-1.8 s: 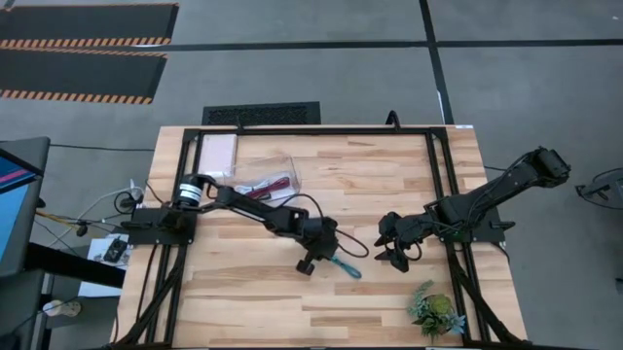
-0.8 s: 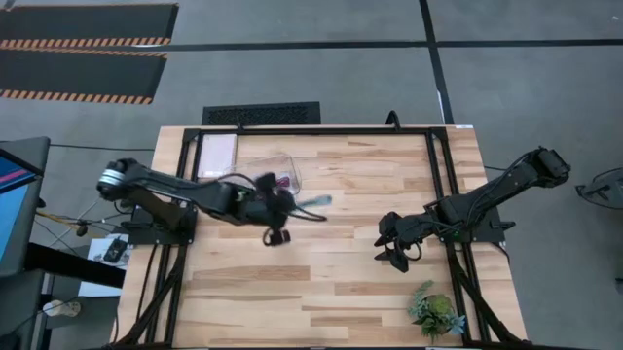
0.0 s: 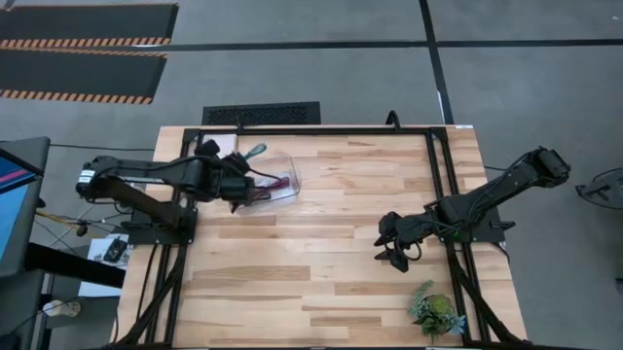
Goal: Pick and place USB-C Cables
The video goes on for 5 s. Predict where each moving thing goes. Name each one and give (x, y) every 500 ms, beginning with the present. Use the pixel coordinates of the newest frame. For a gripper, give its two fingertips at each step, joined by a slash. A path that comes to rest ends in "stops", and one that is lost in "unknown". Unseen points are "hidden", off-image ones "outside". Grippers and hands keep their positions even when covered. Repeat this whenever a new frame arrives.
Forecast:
teal coiled USB-C cable: (246, 157) (254, 175) (263, 181) (266, 181) (267, 183) (268, 185) (268, 187) (267, 187) (267, 187) (267, 189) (268, 194)
robot's left gripper: (234, 165)/(234, 165) (243, 183)/(243, 183) (250, 182)/(250, 182) (259, 177)/(259, 177) (251, 187)/(251, 187) (259, 187)/(259, 187) (262, 189)/(262, 189) (259, 190)/(259, 190) (257, 189)/(257, 190) (259, 184)/(263, 191) (263, 176)/(268, 187)

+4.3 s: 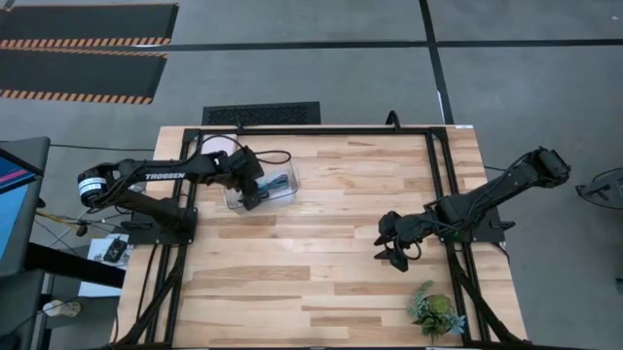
robot's left gripper: (258, 186)/(260, 189) (261, 181)/(266, 192) (267, 163)/(272, 174) (246, 155)/(247, 170) (209, 149)/(208, 164) (220, 158)/(219, 171) (239, 175)/(239, 186) (238, 187)/(234, 199) (241, 199)/(239, 210) (241, 204)/(239, 216) (241, 204)/(240, 216)
robot's right gripper: (374, 258)/(374, 244) (374, 258)/(374, 244) (369, 253)/(369, 240) (375, 217)/(371, 202) (414, 182)/(409, 166) (443, 176)/(435, 164) (424, 180)/(420, 168) (415, 186)/(410, 175) (411, 190)/(408, 178) (396, 199)/(393, 188) (390, 203)/(390, 192)

